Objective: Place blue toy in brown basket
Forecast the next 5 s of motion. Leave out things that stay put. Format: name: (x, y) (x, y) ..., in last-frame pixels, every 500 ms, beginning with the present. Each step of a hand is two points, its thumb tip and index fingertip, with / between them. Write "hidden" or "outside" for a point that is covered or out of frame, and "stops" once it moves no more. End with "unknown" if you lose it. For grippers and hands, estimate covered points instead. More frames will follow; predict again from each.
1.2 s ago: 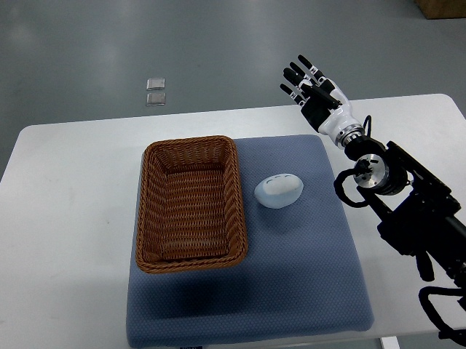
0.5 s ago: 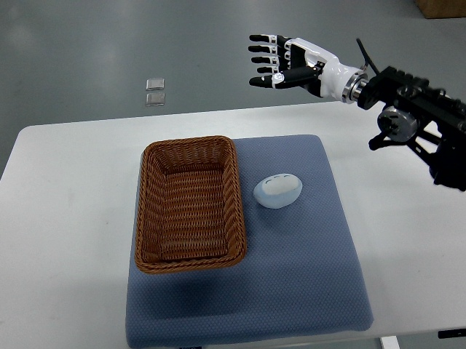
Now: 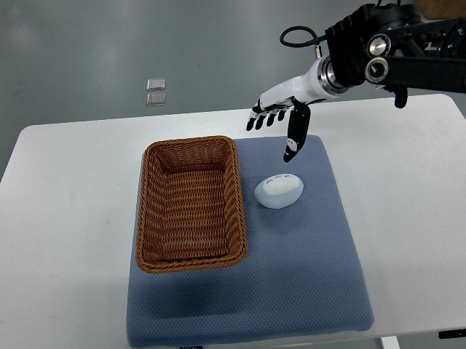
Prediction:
light blue plush toy: (279, 191) (279, 191) (279, 191) (284, 190) (299, 152) (317, 105) (185, 164) (185, 168) (181, 190) (183, 207) (178, 222)
five-fingered robot hand: (287, 159)/(248, 129) (281, 186)/(246, 160) (285, 204)/(254, 180) (289, 200)/(267, 177) (304, 161)/(283, 137) (323, 115)/(300, 88) (190, 173)/(165, 149) (187, 177)/(171, 152) (184, 200)/(168, 174) (189, 214)/(164, 185) (174, 205)/(141, 167)

